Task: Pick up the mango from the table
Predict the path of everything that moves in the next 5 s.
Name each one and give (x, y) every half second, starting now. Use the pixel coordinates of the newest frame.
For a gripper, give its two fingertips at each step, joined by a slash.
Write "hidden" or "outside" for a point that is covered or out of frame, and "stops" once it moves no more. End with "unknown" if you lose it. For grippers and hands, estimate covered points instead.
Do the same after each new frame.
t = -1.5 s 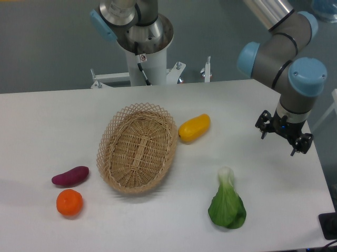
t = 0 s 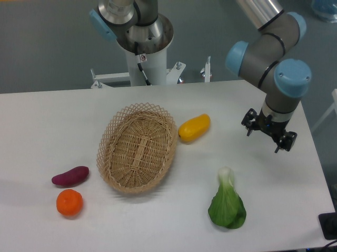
yellow mango: (194, 128) (194, 128) (194, 128) (194, 128) (194, 128) (194, 129) (193, 130) (193, 133) (208, 134) (231, 136) (253, 140)
gripper: (276, 149)/(250, 133) (259, 149)/(235, 133) (240, 144)/(218, 128) (226, 140)/(206, 123) (218, 135)/(198, 118) (206, 136)/(187, 118) (204, 138)/(185, 121) (199, 138)/(188, 127) (212, 138)/(205, 132) (238, 140)/(228, 133) (260, 142)/(250, 136)

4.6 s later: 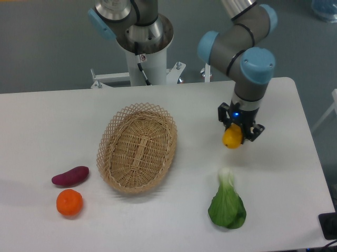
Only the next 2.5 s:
yellow mango: (233, 137) (255, 140) (271, 144) (276, 144) (277, 141) (279, 139)
gripper: (240, 140)/(231, 134) (262, 143)/(252, 137) (279, 148)/(268, 142) (285, 148)/(274, 141) (286, 146)/(274, 140) (285, 143)/(274, 136)

